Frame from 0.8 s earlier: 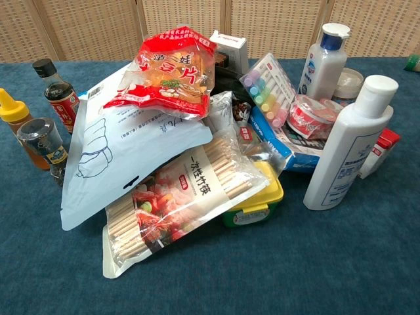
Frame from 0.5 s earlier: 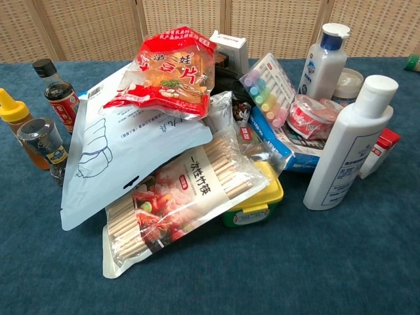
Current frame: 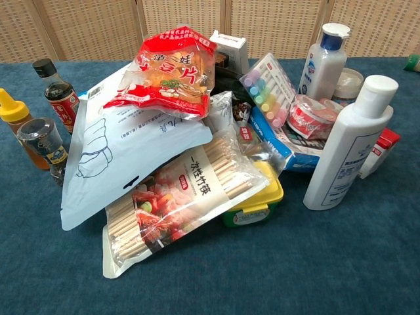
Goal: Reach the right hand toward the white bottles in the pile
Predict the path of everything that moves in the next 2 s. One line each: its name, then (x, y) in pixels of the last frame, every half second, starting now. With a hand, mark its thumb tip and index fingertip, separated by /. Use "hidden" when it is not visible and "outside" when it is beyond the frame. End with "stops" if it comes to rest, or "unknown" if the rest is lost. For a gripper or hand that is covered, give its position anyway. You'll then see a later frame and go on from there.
large white lotion bottle: (348, 148) (348, 148) (348, 148) (351, 151) (356, 151)
pack of pastel highlighters: (269, 91) (269, 91) (269, 91) (270, 92) (278, 87)
small red and white carton: (377, 153) (376, 153) (374, 155) (363, 156) hidden
right robot hand: outside (419, 180)/(379, 107) (401, 176)/(358, 106) (373, 170)/(340, 102) (364, 161)/(338, 110)

